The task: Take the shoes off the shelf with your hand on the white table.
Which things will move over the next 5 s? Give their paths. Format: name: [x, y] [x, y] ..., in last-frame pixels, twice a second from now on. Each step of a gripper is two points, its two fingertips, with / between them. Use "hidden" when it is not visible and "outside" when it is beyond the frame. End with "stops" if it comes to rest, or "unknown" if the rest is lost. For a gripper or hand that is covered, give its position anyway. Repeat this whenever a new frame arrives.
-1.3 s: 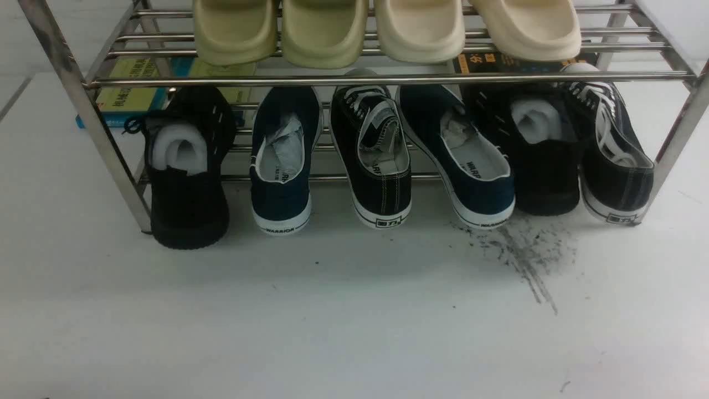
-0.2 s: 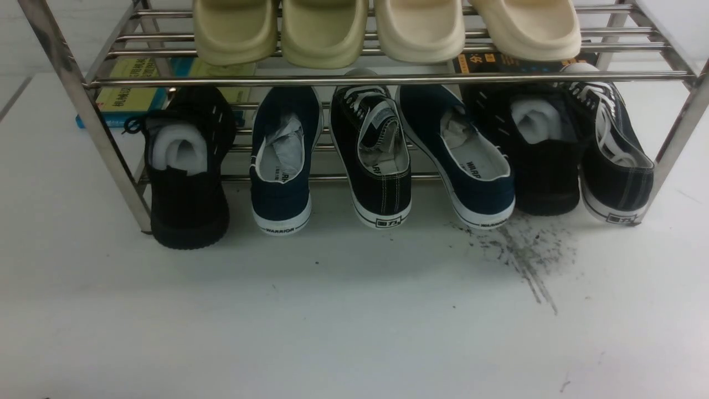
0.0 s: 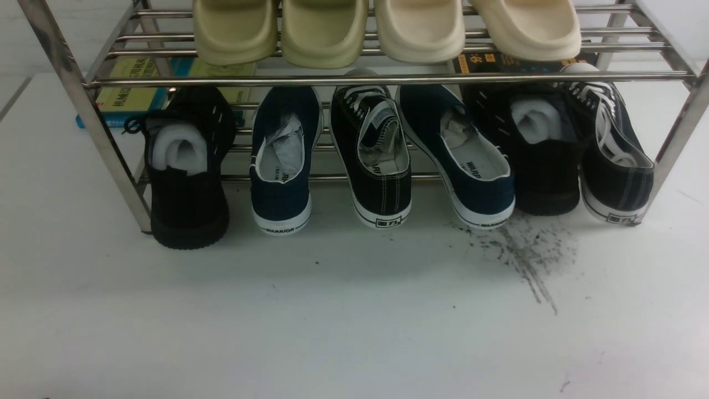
black canvas sneaker with white laces: [608, 146] [608, 146] [608, 146] [608, 146] [608, 146] [609, 147] [627, 166] [674, 181] [640, 283] [561, 376] [508, 360]
robot's right gripper: outside outside outside outside [645, 199]/[664, 197] [596, 167]/[624, 159] [614, 182]/[615, 182] outside [685, 370]/[687, 369] outside [487, 389]/[490, 387]

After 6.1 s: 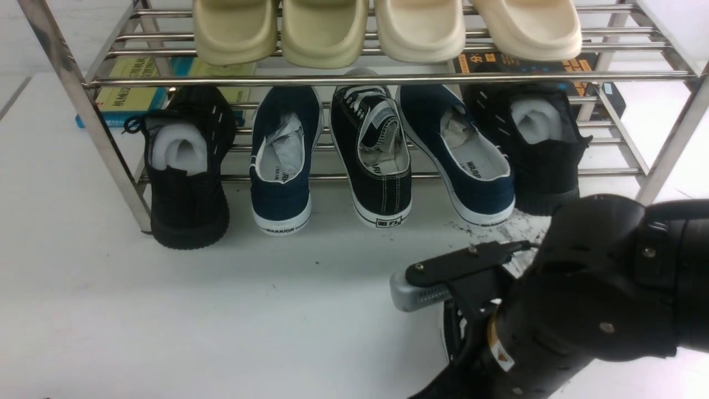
black canvas sneaker with white laces: [373, 150] [373, 150] [373, 150] [373, 150] [373, 150] [373, 150] [373, 150] [373, 150] [373, 150] [374, 153] [384, 219]
robot's left gripper: outside outside outside outside [29, 347]/[31, 345] [157, 328]/[157, 328] [319, 203]/[338, 198] [349, 149]/[387, 138] [351, 161]/[386, 156] [360, 170]/[367, 169] [350, 222]/[351, 221]
robot's right gripper: outside outside/[545, 390] [602, 315]/[638, 297] outside outside outside outside outside outside outside outside

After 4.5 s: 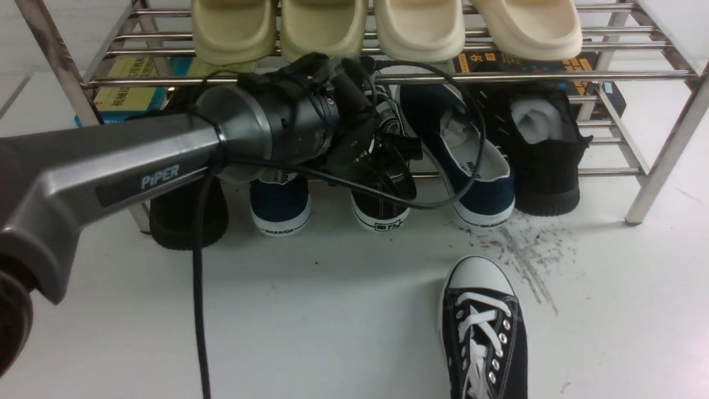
black canvas sneaker with white laces: [374, 153] [384, 219] [369, 290] [373, 337] [392, 345] stops
robot's left gripper: [360, 170]/[367, 169] [350, 222]/[351, 221] [357, 351]/[358, 351] [341, 346]/[343, 346] outside [355, 379]/[372, 384] [341, 329]/[368, 340] [305, 262]/[306, 262] [296, 251]/[296, 251] [298, 257]/[298, 257] [293, 248]/[295, 248]
robot's right gripper: outside outside outside outside outside outside outside [677, 340]/[677, 340] [620, 361]/[621, 360] [625, 342]/[626, 341] [615, 356]/[617, 353]

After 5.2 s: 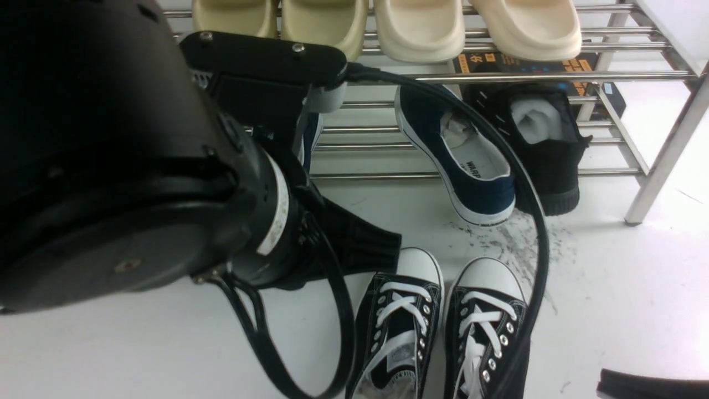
robot's left gripper: [292, 246]/[295, 247] [292, 246]/[295, 247] [287, 237]/[291, 237] [247, 129]/[252, 131] [245, 124]/[250, 125] [262, 183]/[267, 185] [286, 237]/[291, 239] outside outside outside outside
robot's right gripper: [599, 388]/[600, 384] outside [676, 367]/[679, 364] outside outside outside outside outside stops

